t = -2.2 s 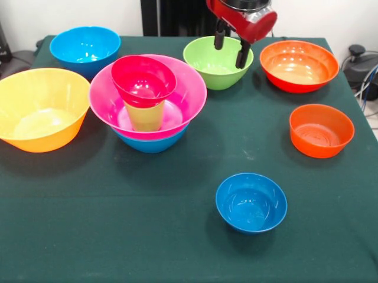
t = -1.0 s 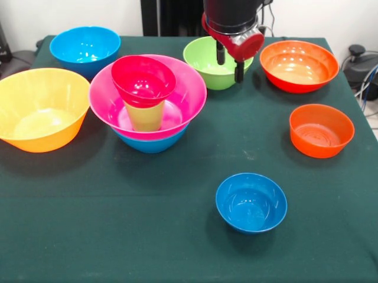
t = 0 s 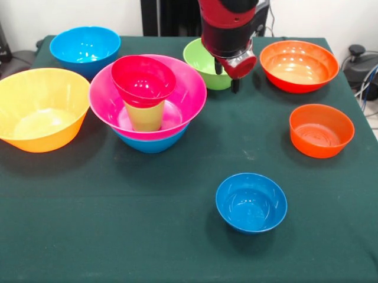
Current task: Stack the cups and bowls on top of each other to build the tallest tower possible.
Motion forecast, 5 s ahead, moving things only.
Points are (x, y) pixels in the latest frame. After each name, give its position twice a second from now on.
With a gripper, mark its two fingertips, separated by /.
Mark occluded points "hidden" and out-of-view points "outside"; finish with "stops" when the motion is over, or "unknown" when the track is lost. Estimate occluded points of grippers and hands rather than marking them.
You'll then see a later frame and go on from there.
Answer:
gripper: (232, 90)/(221, 76) (232, 91)/(221, 77) (236, 85)/(224, 72) (243, 76)/(231, 62) (242, 67)/(230, 54) (239, 75)/(228, 62) (237, 90)/(226, 78) (240, 90)/(229, 78) (238, 90)/(227, 77) (230, 89)/(220, 77) (225, 86)/(219, 79)

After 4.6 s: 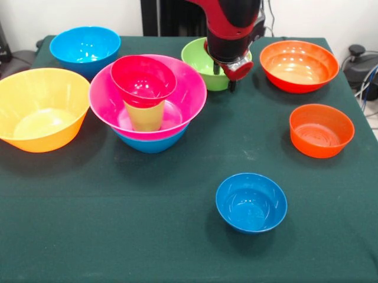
light green bowl: (216, 64) (212, 60) (211, 60) (196, 47) (194, 16) (180, 5) (165, 1) (159, 1) (148, 5) (144, 14) (142, 17)
gripper: (229, 89)/(218, 77) (223, 84)/(221, 81) (221, 81)/(221, 81) (222, 63)/(222, 63) (228, 26)/(228, 26) (214, 12)/(214, 12) outside outside (184, 13)/(184, 13) (181, 27)/(181, 27) (180, 30)/(180, 30)

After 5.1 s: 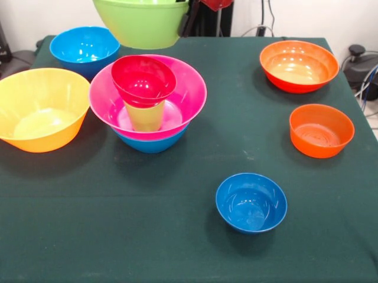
light green bowl: (141, 18) (141, 29) (145, 34) (149, 42) (152, 47) (155, 50) (156, 51) (153, 43) (149, 30) (146, 28) (162, 47)
small red bowl: (144, 81) (144, 81) (144, 81) (143, 82) (145, 78) (149, 75) (149, 75) (152, 79) (157, 84) stops
gripper: (180, 33)/(180, 33) (178, 45)/(178, 45) (183, 50)/(183, 50) (186, 58)/(186, 58) (186, 66)/(186, 66) (186, 72)/(186, 72) (187, 73)/(187, 73) (189, 64)/(189, 64) (185, 48)/(185, 48) (181, 45)/(181, 45) (197, 61)/(197, 61)

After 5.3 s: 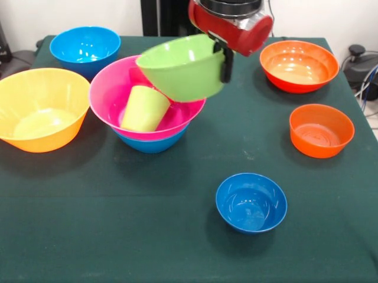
light green bowl: (182, 68) (209, 82) (224, 82) (238, 85) (244, 90) (236, 100) (231, 115) (229, 124) (232, 129) (240, 133) (242, 134)
small red bowl: (157, 84) (157, 84) (157, 84) (157, 84) (155, 84) (152, 84) stops
gripper: (224, 81)/(224, 81) (248, 90)/(248, 90) (258, 89)/(258, 89) (284, 92)/(284, 92) (282, 102)/(282, 102) (271, 112)/(271, 112) (264, 128)/(264, 128) (263, 145)/(263, 145) (268, 152)/(257, 147) (284, 170)/(262, 161) (294, 158)/(271, 149)

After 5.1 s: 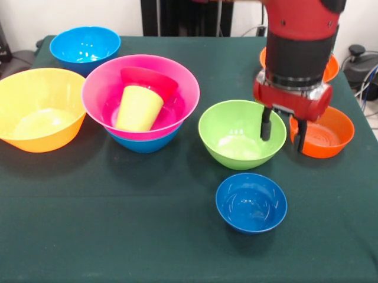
gripper: (294, 151)/(271, 141) (272, 118)/(248, 107) (218, 100)/(198, 87) (152, 90)/(136, 75) (153, 85)/(137, 70) (160, 83)/(144, 68) (163, 84)/(147, 70) (161, 87)/(144, 72) (152, 89)/(135, 74) (146, 93)/(130, 79) (151, 102)/(135, 88)

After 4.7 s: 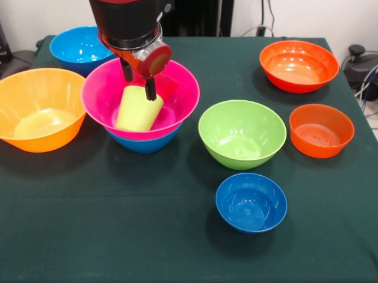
small red bowl: (149, 84) (149, 84) (149, 83) (146, 78) stops
yellow cup: (139, 110) (139, 110) (139, 108) (143, 104) (146, 102) stops
large pink bowl: (141, 97) (141, 97) (141, 97) (145, 94) stops
blue bowl: (144, 124) (144, 124) (144, 123) (147, 120) stops
gripper: (149, 97)/(132, 83) (152, 104)/(136, 90) (161, 108)/(145, 95) (165, 100)/(149, 87) (167, 97)/(150, 85) (173, 101)/(156, 88) (191, 100)/(173, 88) (183, 96)/(166, 83) (160, 89)/(143, 76) (149, 85)/(132, 71) (147, 88)/(131, 74)

